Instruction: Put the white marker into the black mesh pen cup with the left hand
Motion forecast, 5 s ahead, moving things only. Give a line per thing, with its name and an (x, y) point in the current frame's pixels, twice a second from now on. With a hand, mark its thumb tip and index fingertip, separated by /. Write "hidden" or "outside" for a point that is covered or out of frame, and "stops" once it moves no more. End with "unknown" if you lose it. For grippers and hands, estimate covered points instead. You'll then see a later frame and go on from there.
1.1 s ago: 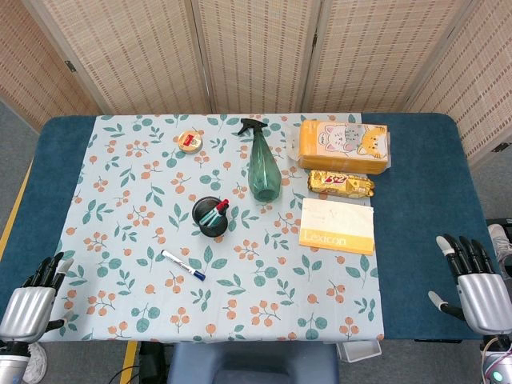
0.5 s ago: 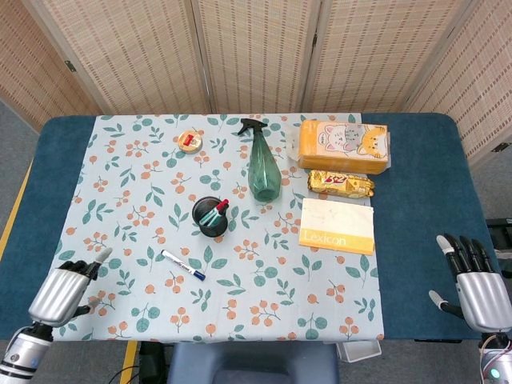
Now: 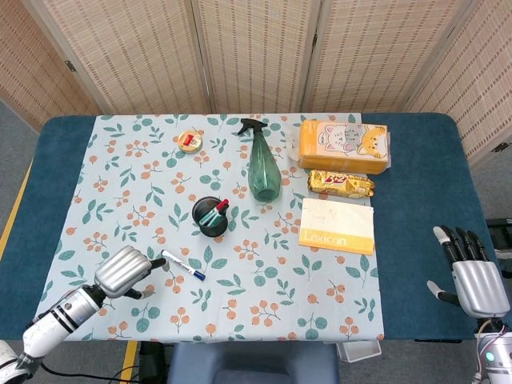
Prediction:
white marker with blue cap: (183, 265) (183, 265) (183, 265) (183, 265) (183, 265) (185, 264) (182, 264) (178, 256) (186, 235) (212, 207) (220, 202)
left robot hand: (153, 293)/(169, 265) (168, 285)/(187, 266) (179, 275)/(198, 260) (180, 269)/(199, 255) (186, 270)/(201, 260) (188, 270)/(200, 261) (185, 271)/(197, 263) (182, 264)/(191, 257) (191, 239)/(196, 230) (218, 204)/(217, 192) (227, 197)/(226, 186)
right robot hand: (428, 282)/(435, 228) (433, 279)/(441, 225) (436, 275)/(446, 220) (439, 274)/(449, 220) (440, 277)/(451, 221) (441, 277)/(452, 221) (440, 277)/(450, 222) (441, 279)/(452, 223) (443, 280)/(455, 224) (442, 281)/(454, 225) (446, 285)/(459, 228)

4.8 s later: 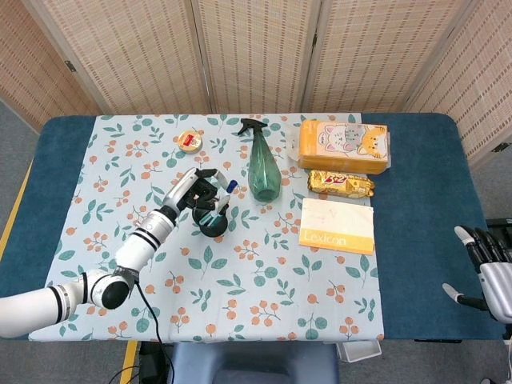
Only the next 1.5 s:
white marker with blue cap: (221, 202) (220, 202) (210, 214) (210, 216)
left robot hand: (227, 198)/(226, 186) (226, 195)/(225, 185) (214, 211)/(215, 198) (172, 236)/(180, 194)

